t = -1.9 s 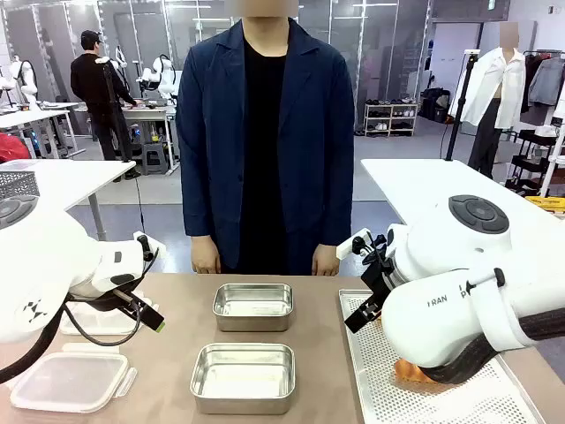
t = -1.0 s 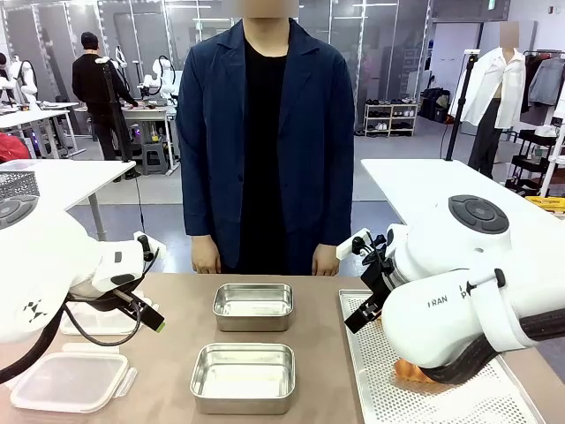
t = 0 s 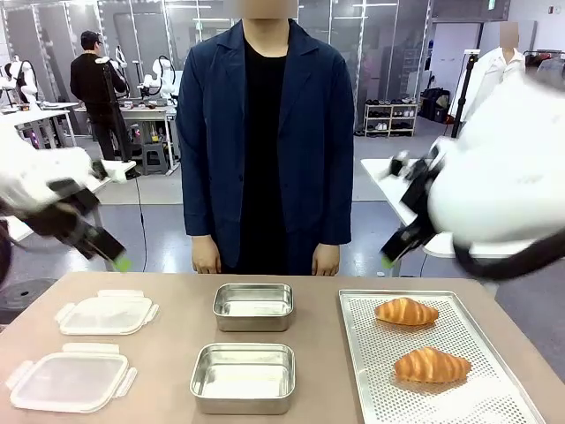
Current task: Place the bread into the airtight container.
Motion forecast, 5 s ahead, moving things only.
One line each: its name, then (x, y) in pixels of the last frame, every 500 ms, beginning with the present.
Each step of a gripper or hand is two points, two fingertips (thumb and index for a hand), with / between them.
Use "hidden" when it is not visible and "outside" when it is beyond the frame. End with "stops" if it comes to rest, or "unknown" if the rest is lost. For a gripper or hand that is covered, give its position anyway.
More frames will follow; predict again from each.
robot's left gripper: (136, 280)/(108, 266) (45, 191)/(13, 182) outside stops
robot's right gripper: (414, 251)/(382, 270) (522, 156)/(487, 175) outside/(559, 149) outside/(558, 152) outside/(560, 153) (523, 172)/(537, 222) (468, 255)/(483, 298) (460, 280)/(470, 320) (458, 279)/(468, 319) (447, 295)/(458, 334) (433, 328)/(444, 365)

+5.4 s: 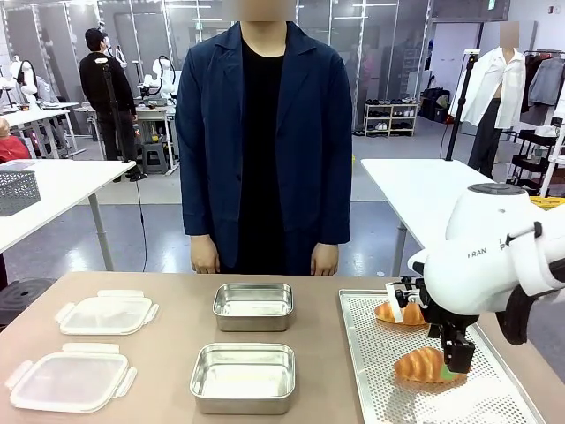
larger golden croissant: (433, 366) (433, 366) (433, 367) (424, 353) (382, 340) (296, 333) (250, 342) (244, 360) (242, 366) (242, 373) (241, 381)
robot's right gripper: (434, 340)/(446, 377) (430, 350)/(441, 386) (432, 369)/(434, 374) (430, 358)/(434, 372) (387, 339)/(389, 347) (296, 333)/(295, 339) (246, 343)/(244, 350) (248, 358)/(243, 371) (250, 353)/(239, 380) (251, 347)/(238, 378) (251, 348)/(238, 379)

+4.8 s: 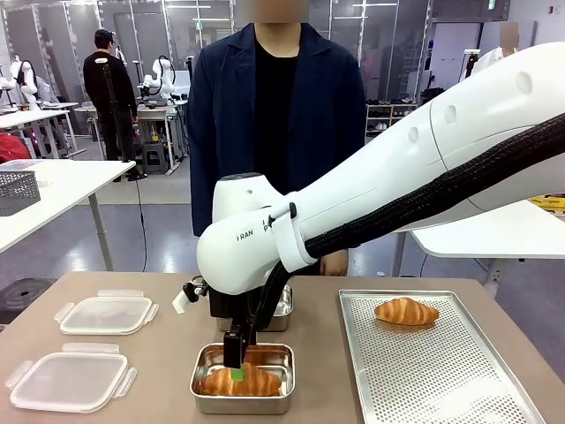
larger clear plastic lid: (72, 381) (72, 381) (72, 381) (72, 381) (72, 381) (74, 375) (120, 335) (200, 311) (243, 368) stops
hand on the left: (224, 272)/(219, 279) (225, 272)/(220, 279) (227, 271)/(221, 278) (231, 270)/(225, 276) (218, 257)/(217, 264) (83, 314)/(67, 319) (71, 329)/(63, 341) (145, 304)/(147, 320) (191, 363)/(180, 375) (236, 332)/(222, 383) (237, 344)/(218, 399)
hand on the right: (321, 274)/(327, 280) (321, 274)/(327, 280) (322, 273)/(327, 280) (323, 272)/(329, 279) (279, 251)/(275, 262) (174, 295)/(171, 313) (174, 322)/(171, 342) (249, 305)/(253, 318) (289, 380)/(297, 391) (239, 330)/(243, 378) (251, 344)/(247, 391)
robot's right gripper: (251, 348)/(238, 379) (251, 348)/(238, 379) (250, 348)/(236, 379) (281, 305)/(264, 330) (393, 278)/(377, 296) (455, 288)/(442, 311) (438, 291)/(434, 316) (441, 280)/(438, 307) (551, 270)/(545, 295) outside outside

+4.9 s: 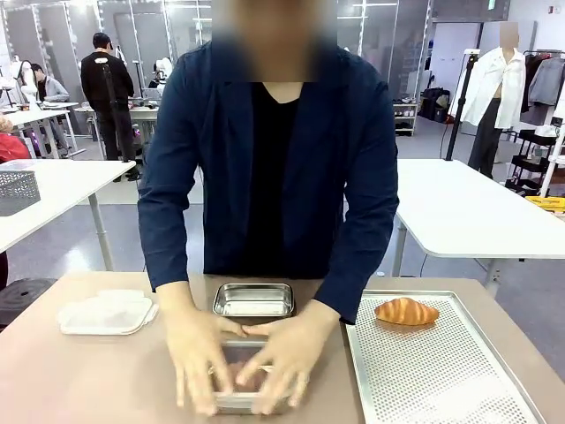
hand on the left: (245, 335)/(229, 391) (202, 359)/(180, 405) (169, 295)/(157, 327) (205, 271)/(197, 276) (213, 273)/(205, 280) (237, 271)/(231, 278) (250, 269)/(245, 276) (244, 270)/(238, 276) (221, 271)/(216, 277) (215, 271)/(209, 278) (212, 271)/(206, 278)
hand on the right: (244, 329)/(239, 382) (292, 366)/(295, 394) (354, 272)/(374, 293) (317, 244)/(320, 254) (322, 272)/(328, 279) (325, 273)/(330, 281) (346, 272)/(350, 280) (341, 274)/(346, 281) (319, 273)/(324, 280) (309, 273)/(314, 281) (309, 273)/(314, 281)
robot's right gripper: outside outside outside outside outside (526, 277)/(522, 304) (446, 276)/(448, 307) (438, 283)/(441, 312) (438, 281)/(441, 311) (421, 277)/(427, 306) (407, 277)/(414, 302)

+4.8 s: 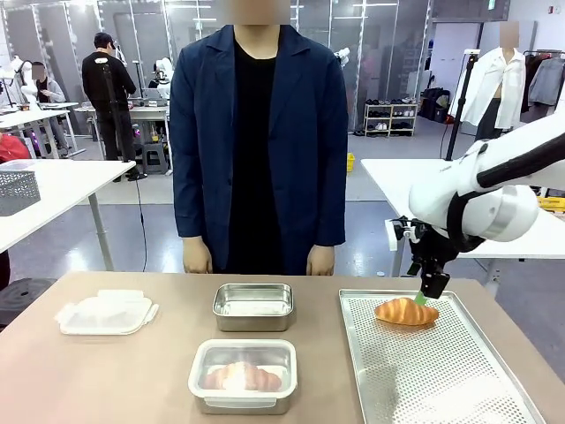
smaller golden croissant: (407, 312) (407, 312) (407, 312) (407, 312) (407, 309) (402, 289) (340, 266) (288, 272) (265, 280) (256, 291) (253, 307)
robot's right gripper: (412, 277)/(418, 303) (406, 279)/(412, 304) (404, 292)/(407, 316) (404, 304)/(407, 324) (404, 309)/(406, 320) (402, 289)/(403, 300) (344, 264)/(342, 274) (288, 270)/(285, 281) (266, 279)/(262, 290) (256, 291)/(250, 305) (259, 287)/(250, 307)

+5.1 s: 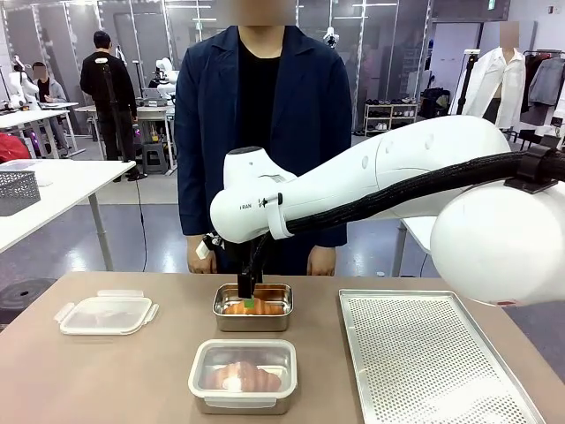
smaller clear plastic lid: (107, 314) (107, 314) (107, 314) (107, 314) (107, 314) (107, 314) (130, 290) (158, 273) (205, 286) (252, 299) (252, 299)
hand on the left: (215, 271)/(210, 278) (216, 271)/(211, 278) (216, 271)/(211, 278) (215, 271)/(210, 278) (212, 271)/(206, 278) (178, 258)/(180, 267) (143, 257)/(141, 266) (123, 261)/(118, 270) (167, 280)/(161, 288) (212, 299)/(204, 306) (226, 283)/(211, 306)
hand on the right: (308, 273)/(313, 280) (309, 273)/(314, 280) (309, 273)/(314, 280) (308, 273)/(313, 280) (305, 273)/(310, 280) (250, 257)/(248, 268) (218, 255)/(213, 269) (201, 258)/(196, 274) (246, 278)/(248, 292) (290, 299)/(301, 309) (285, 296)/(295, 314)
robot's right gripper: (259, 285)/(250, 307) (259, 284)/(250, 307) (259, 285)/(250, 307) (259, 285)/(250, 307) (273, 268)/(263, 290) (337, 214)/(320, 229) (467, 164)/(446, 176) (556, 140)/(516, 149) (550, 141)/(510, 150) stops

